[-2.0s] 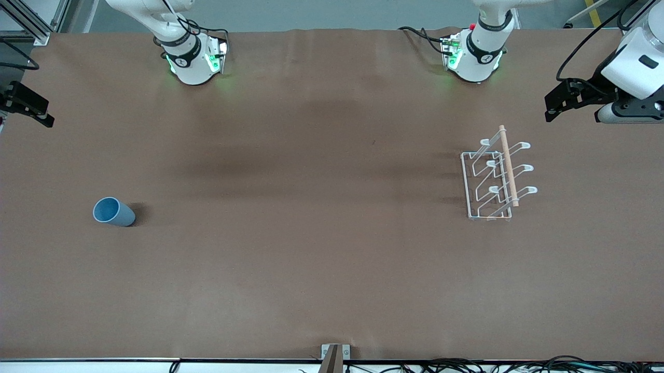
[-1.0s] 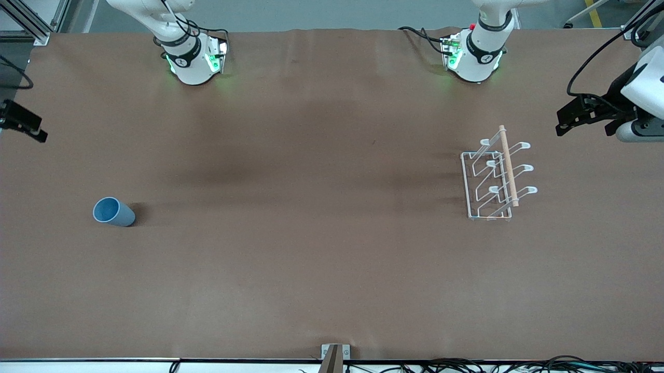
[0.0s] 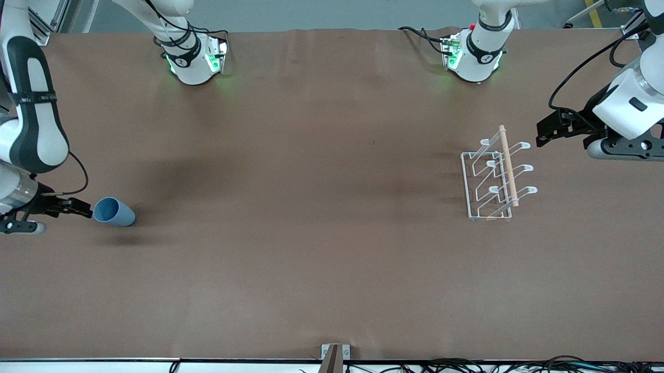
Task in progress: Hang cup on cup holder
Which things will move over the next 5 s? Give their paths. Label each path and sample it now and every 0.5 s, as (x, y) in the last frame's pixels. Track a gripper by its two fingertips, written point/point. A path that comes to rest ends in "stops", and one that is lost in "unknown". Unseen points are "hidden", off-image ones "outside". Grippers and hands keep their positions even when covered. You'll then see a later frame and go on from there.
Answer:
blue plastic cup: (114, 212) (114, 212) (119, 209) (132, 200) (145, 191) (197, 174) (258, 155) (296, 136) (318, 126) (319, 124) (320, 120)
robot's left gripper: (540, 143)/(584, 145) (526, 145)/(567, 149) (524, 145)/(565, 150) (515, 144)/(556, 150) (491, 142)/(531, 151) (457, 131)/(497, 145) (387, 96)/(422, 120) (360, 85)/(389, 117) (334, 82)/(355, 117) (331, 98)/(347, 133) (323, 107)/(337, 141)
robot's right gripper: (56, 213)/(87, 214) (72, 212)/(100, 213) (96, 208)/(106, 209) (105, 205)/(106, 205) (124, 191)/(125, 191) (181, 176)/(183, 175) (242, 158)/(243, 157) (289, 135)/(290, 134) (305, 130)/(306, 129) (306, 130)/(307, 129) (307, 125)/(308, 124)

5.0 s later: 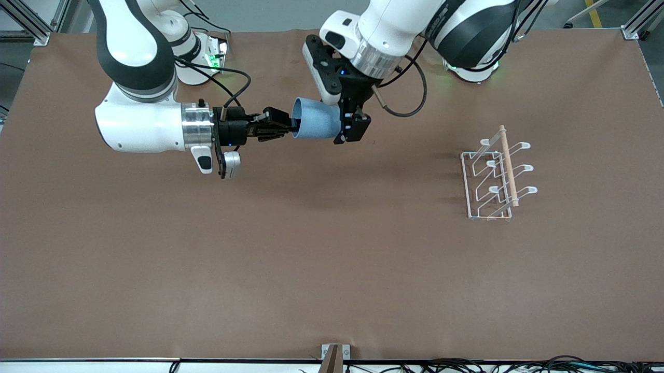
blue plastic cup: (320, 120) (317, 123) (320, 127) (338, 140) (376, 156) (426, 171) (471, 178) (499, 172) (511, 169) (511, 174) (504, 181)
robot's left gripper: (323, 108)/(337, 142) (318, 119)/(328, 148) (320, 124)/(327, 148) (336, 136)/(343, 161) (380, 147)/(388, 172) (434, 162)/(440, 187) (485, 163)/(491, 188) (516, 158)/(520, 183) (527, 154)/(534, 177) (525, 163)/(532, 185) (520, 166)/(527, 188)
robot's right gripper: (307, 125)/(308, 124) (304, 128)/(305, 127) (304, 129)/(305, 128) (297, 132)/(304, 121) (223, 176)/(243, 166) (105, 186)/(135, 180) (33, 184)/(73, 177) (24, 171)/(65, 168) (16, 162)/(59, 161) (25, 159)/(66, 158) (34, 157)/(75, 156)

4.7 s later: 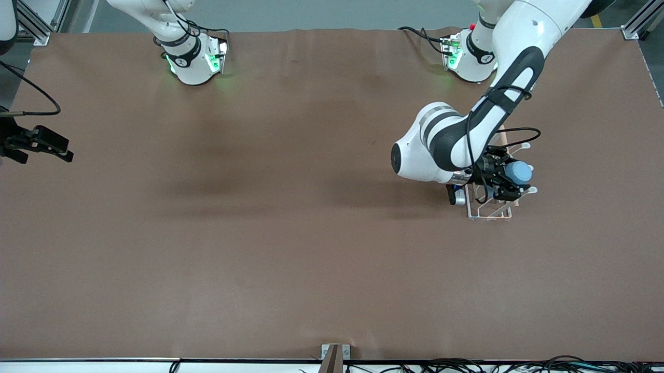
blue plastic cup: (509, 176) (501, 184) (492, 191) (485, 198) hidden hidden (482, 195) stops
robot's left gripper: (524, 164)/(531, 186) (520, 168)/(527, 189) (518, 171)/(525, 192) (513, 170)/(524, 196) (515, 175)/(537, 199) (528, 186)/(563, 206) (537, 202)/(582, 215) (536, 189)/(582, 193) (571, 152)/(620, 149) (563, 120)/(609, 117) (557, 116)/(602, 114)
robot's right gripper: (27, 159)/(69, 158) (34, 153)/(76, 151) (36, 146)/(78, 143) (37, 147)/(80, 144) stops

